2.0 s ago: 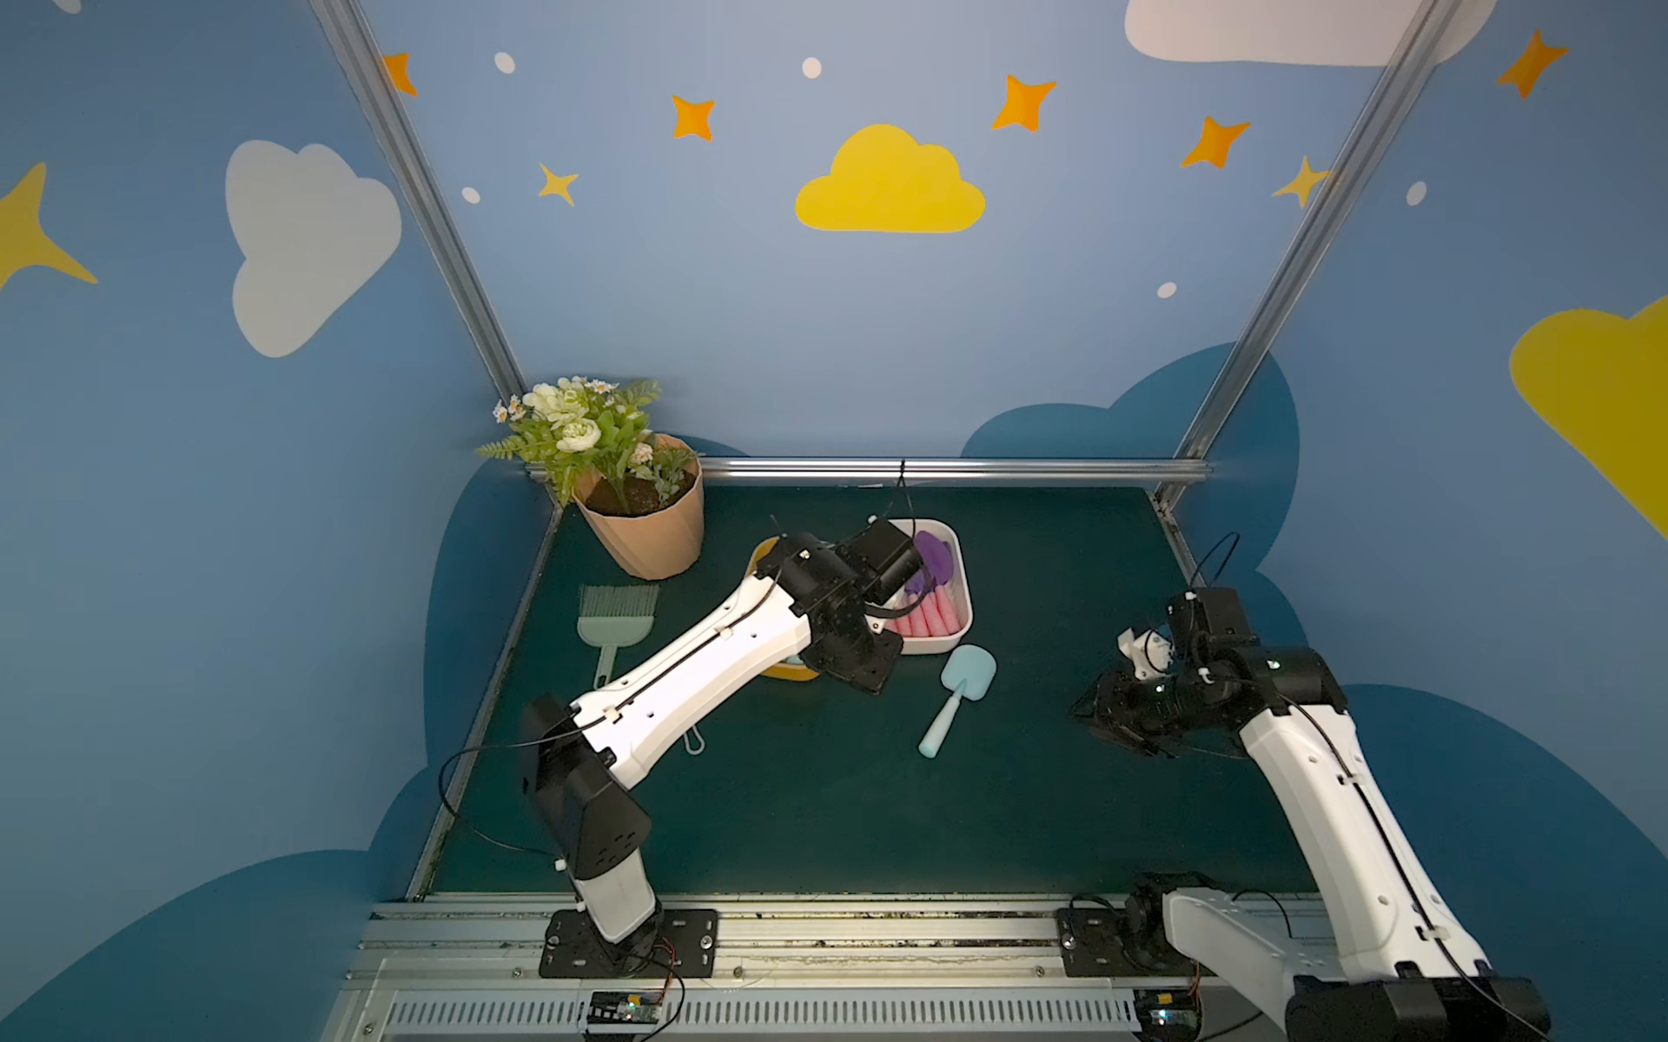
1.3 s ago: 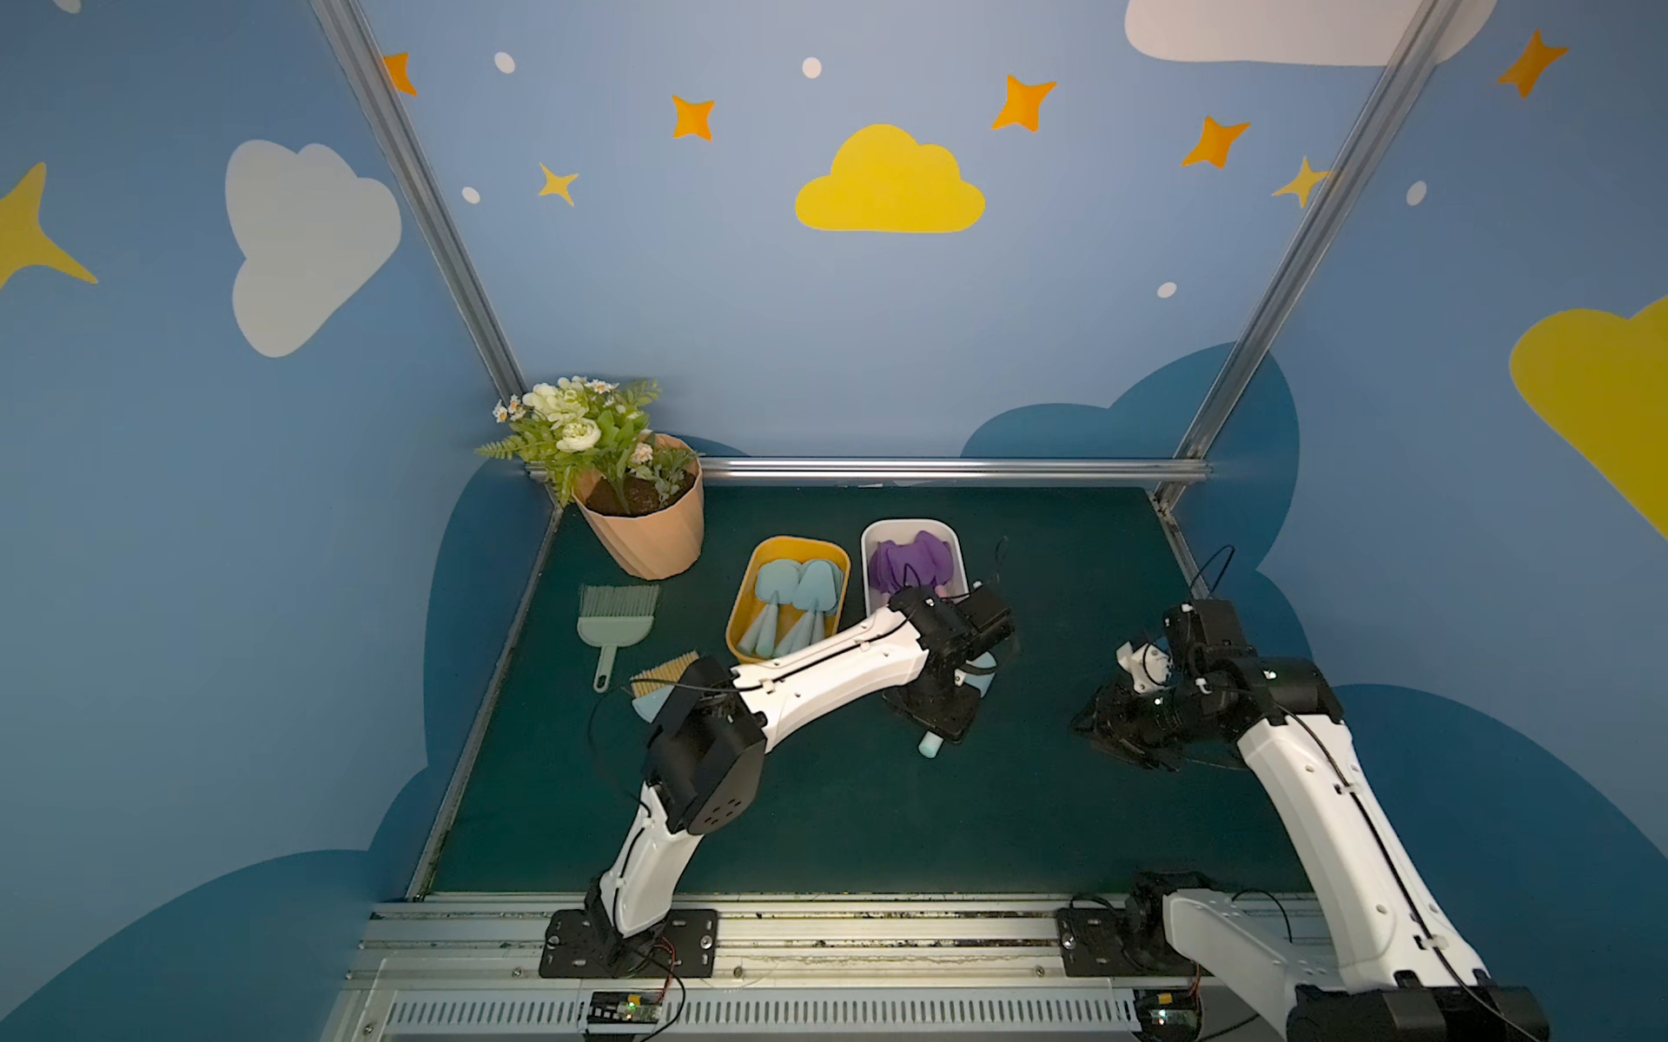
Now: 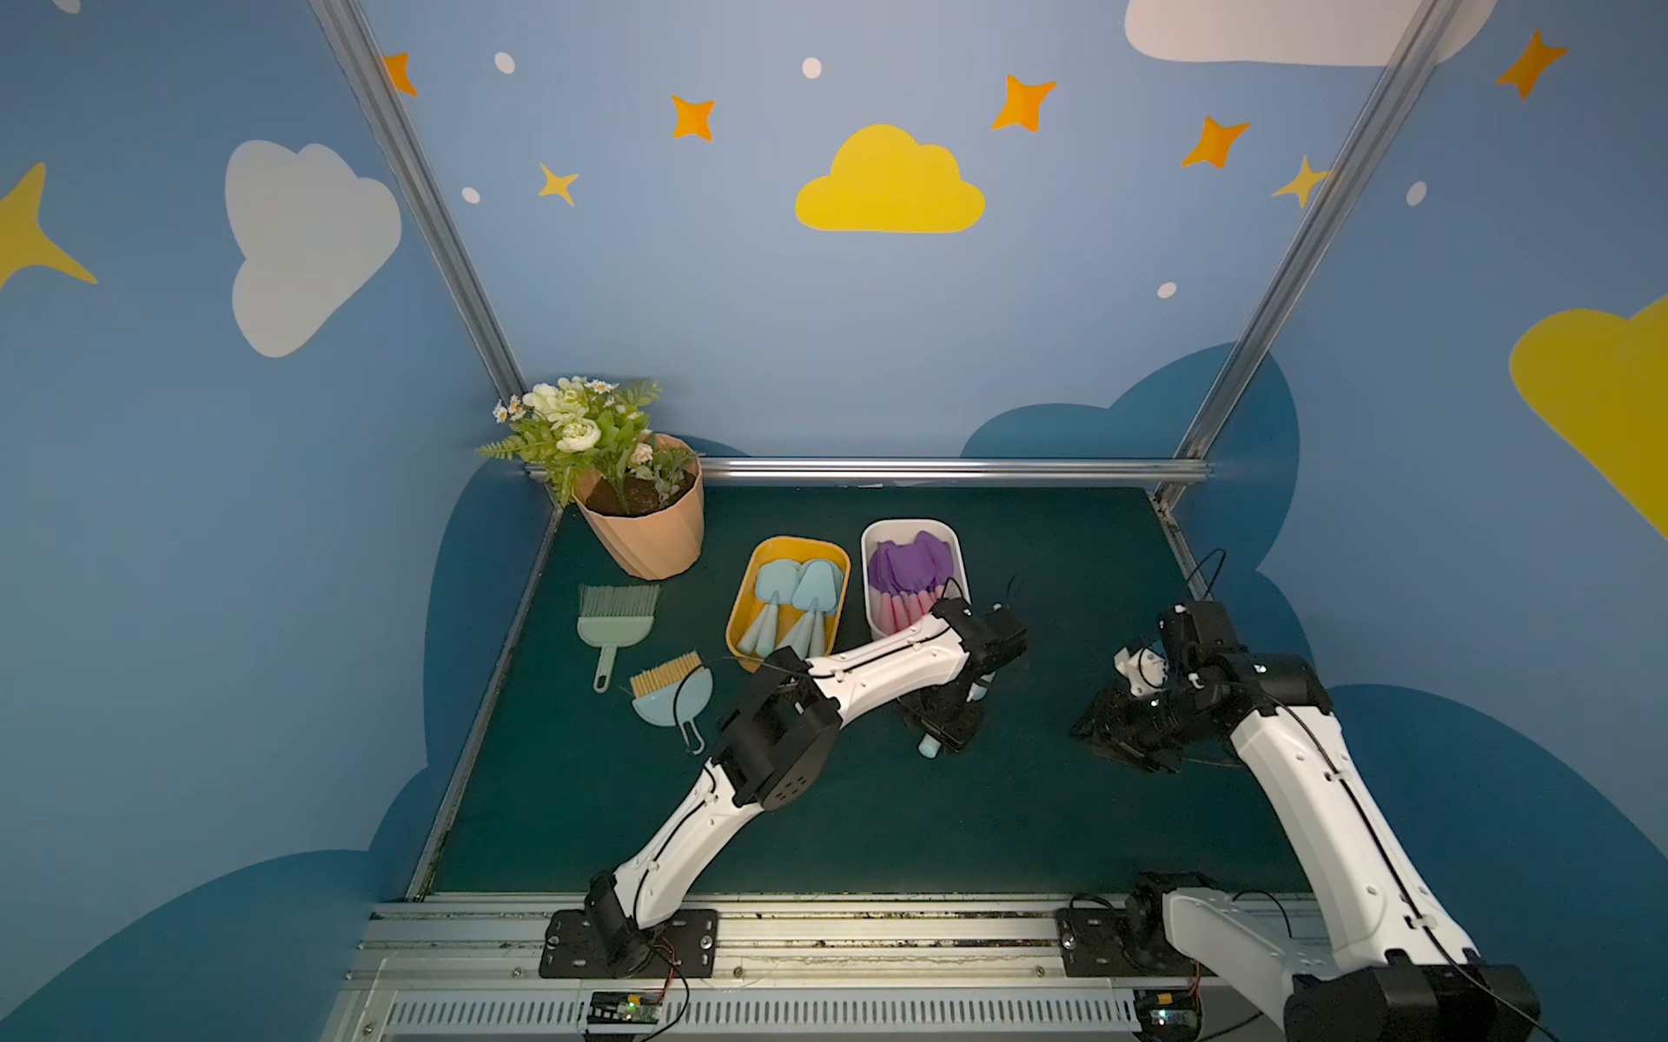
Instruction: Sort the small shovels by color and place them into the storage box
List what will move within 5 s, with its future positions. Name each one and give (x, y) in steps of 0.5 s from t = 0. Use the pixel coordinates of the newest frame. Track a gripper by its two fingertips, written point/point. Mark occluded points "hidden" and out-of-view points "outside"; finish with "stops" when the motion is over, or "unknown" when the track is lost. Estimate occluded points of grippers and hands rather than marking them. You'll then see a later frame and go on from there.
light blue toy shovel: (959, 696) (959, 696) (963, 697) (966, 699) (963, 702) (953, 695) (940, 684) (880, 636) (816, 598) (791, 594) (783, 598)
robot's left gripper: (918, 723)/(946, 744) (926, 730)/(947, 745) (930, 735)/(946, 746) (931, 739)/(934, 741) (930, 740)/(933, 742) (924, 754)/(927, 757) (917, 739)/(921, 741) (855, 684)/(858, 685) (795, 636)/(798, 636) (782, 633)/(785, 633) (776, 644)/(779, 644)

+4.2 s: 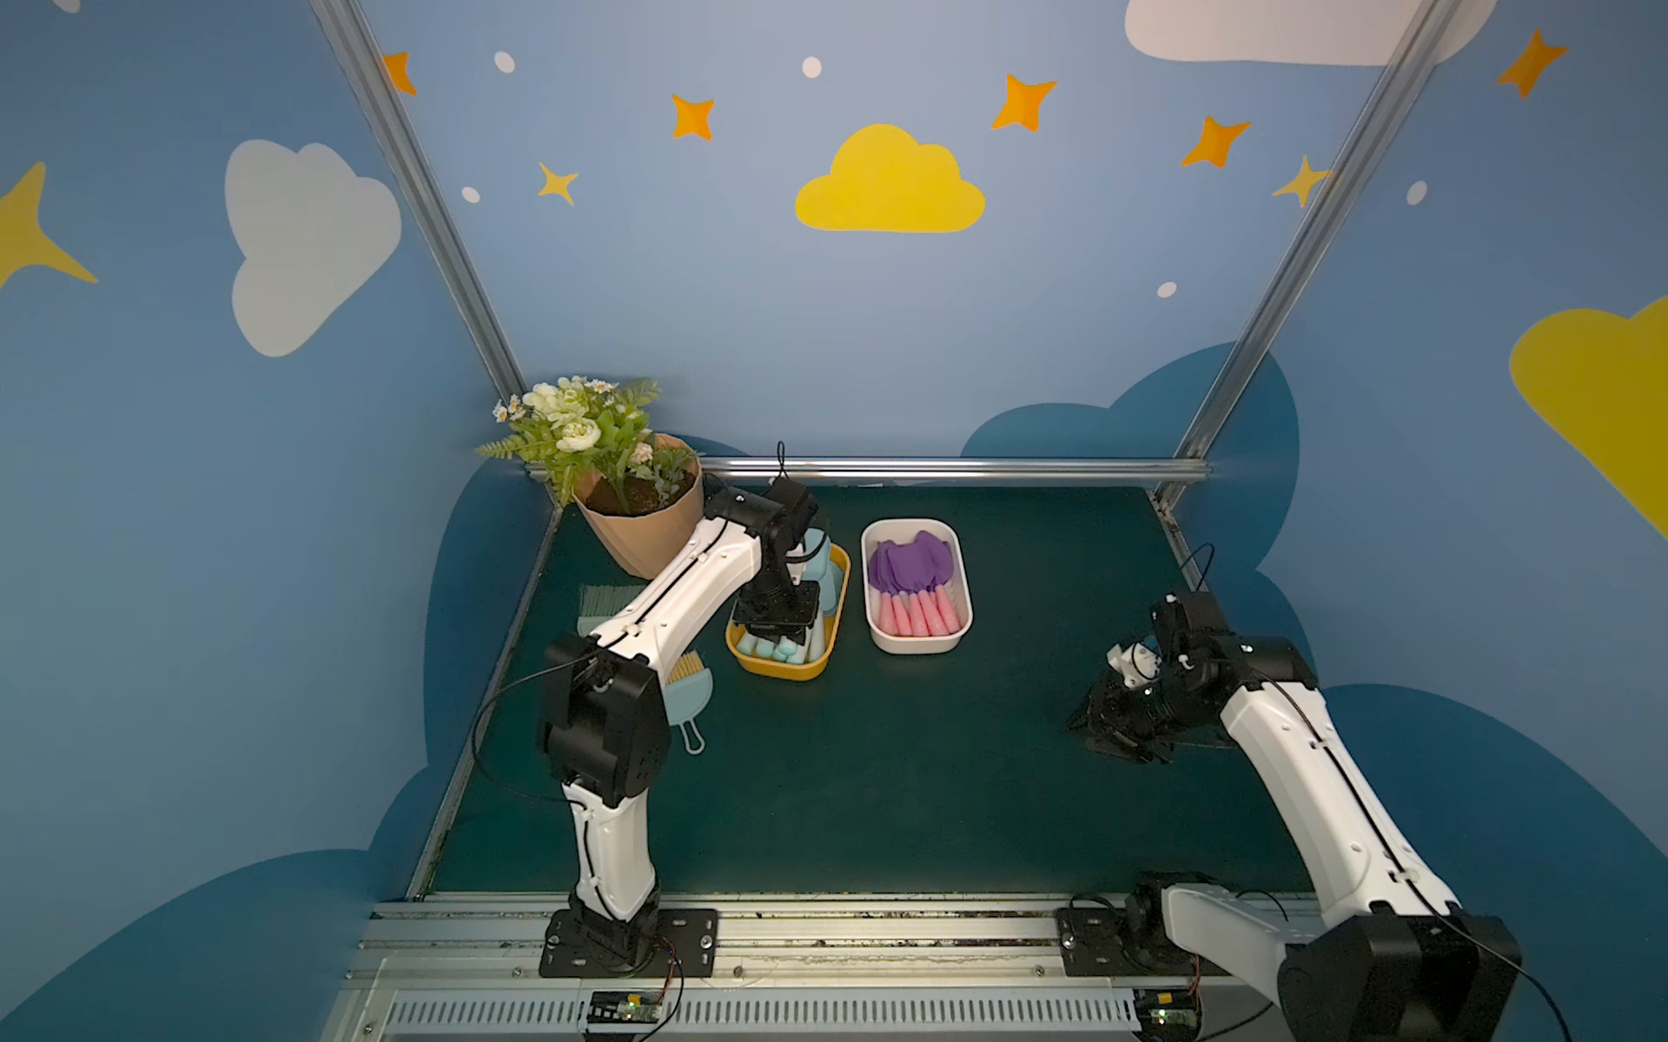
robot's left gripper: (790, 638)/(794, 638) (777, 633)/(780, 633) (777, 641)/(780, 641) (779, 643)/(783, 642) (779, 639)/(782, 639) (777, 648)/(783, 648) (774, 639)/(788, 638) (778, 585)/(810, 589) (671, 633)/(724, 630) (610, 653)/(651, 639) (594, 670)/(630, 654)
robot's right gripper: (1065, 727)/(1086, 741) (1063, 728)/(1085, 741) (1060, 726)/(1081, 740) (1060, 725)/(1081, 739) (1058, 726)/(1080, 739) (1058, 726)/(1079, 739) (1058, 725)/(1079, 739) (1060, 711)/(1080, 724) (1054, 654)/(1086, 661) (1100, 626)/(1113, 627) (1115, 635)/(1125, 637)

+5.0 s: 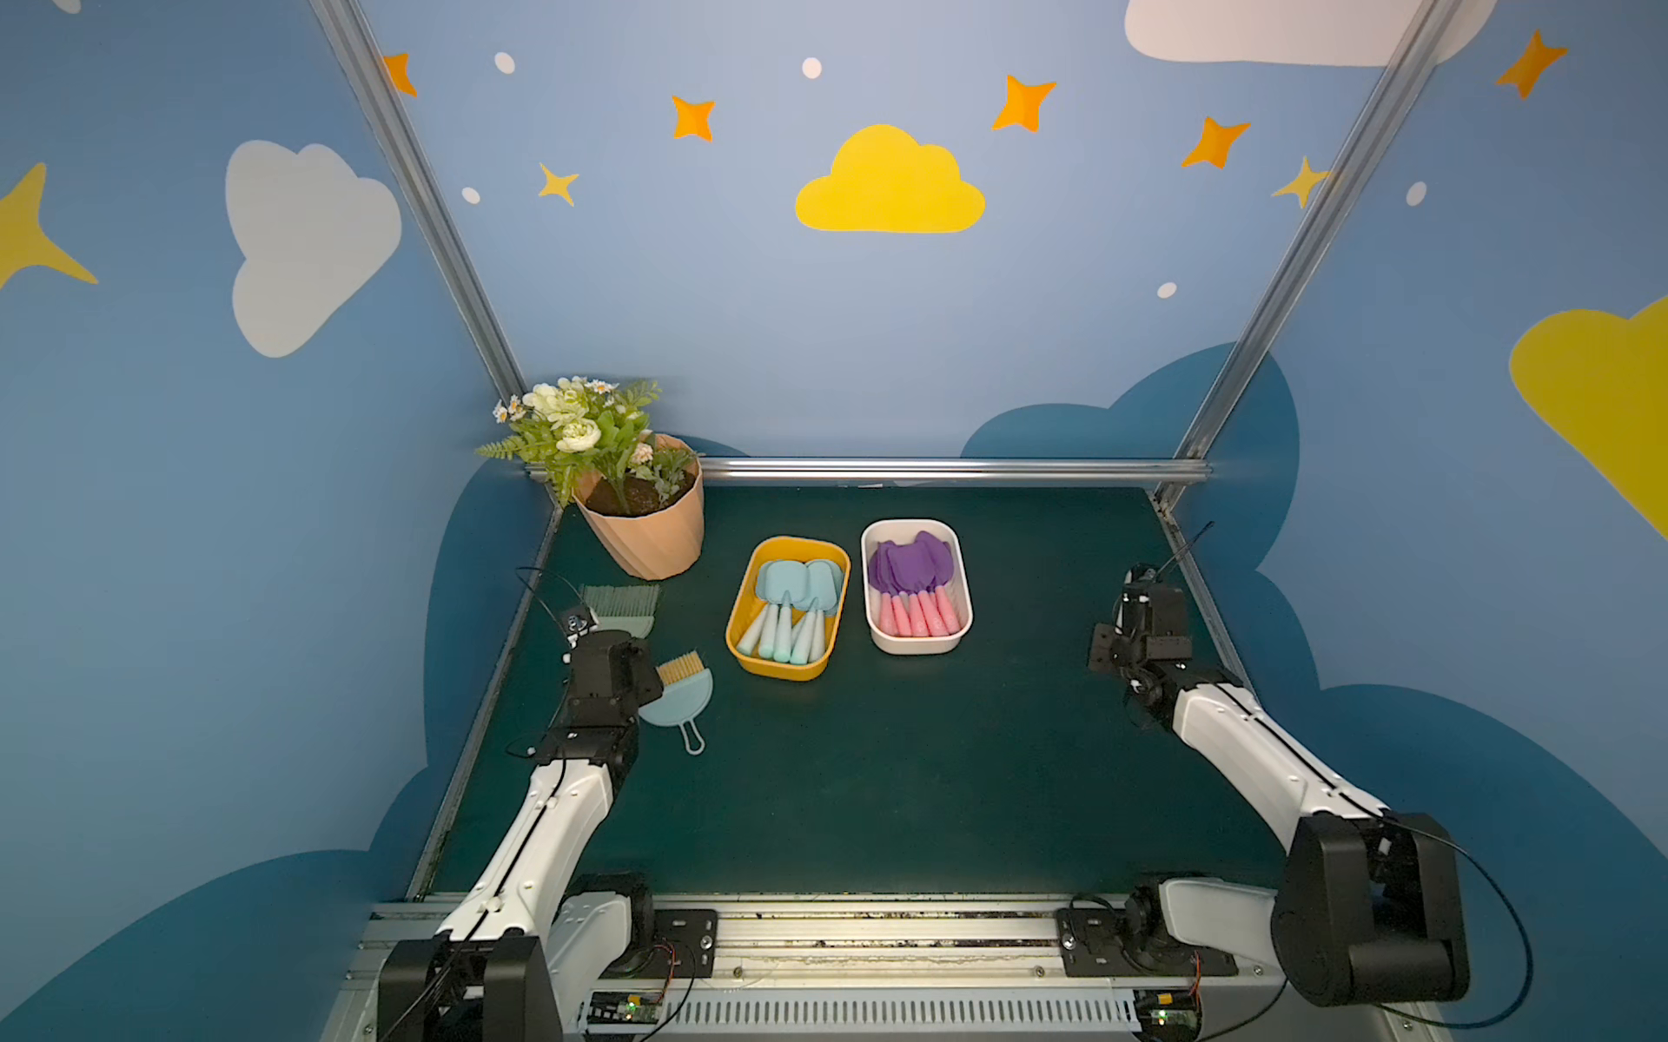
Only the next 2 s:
robot's left gripper: (594, 670)/(630, 654) (609, 682)/(651, 665) (614, 655)/(662, 642) (634, 628)/(696, 622) (636, 628)/(698, 623)
robot's right gripper: (1115, 635)/(1125, 637) (1091, 649)/(1121, 653) (1068, 632)/(1130, 637) stops

